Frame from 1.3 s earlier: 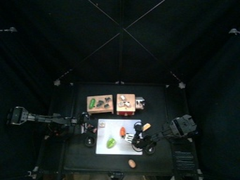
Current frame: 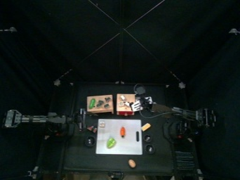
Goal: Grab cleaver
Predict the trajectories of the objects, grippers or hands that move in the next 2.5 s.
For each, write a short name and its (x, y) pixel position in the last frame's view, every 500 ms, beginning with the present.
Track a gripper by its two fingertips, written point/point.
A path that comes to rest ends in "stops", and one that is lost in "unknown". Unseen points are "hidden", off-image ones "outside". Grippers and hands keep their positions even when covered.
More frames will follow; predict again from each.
robot's right gripper: (129, 104)/(137, 100) (133, 105)/(140, 102) (134, 103)/(140, 101) (137, 101)/(139, 100) (137, 104)/(140, 103) (140, 106)/(143, 105)

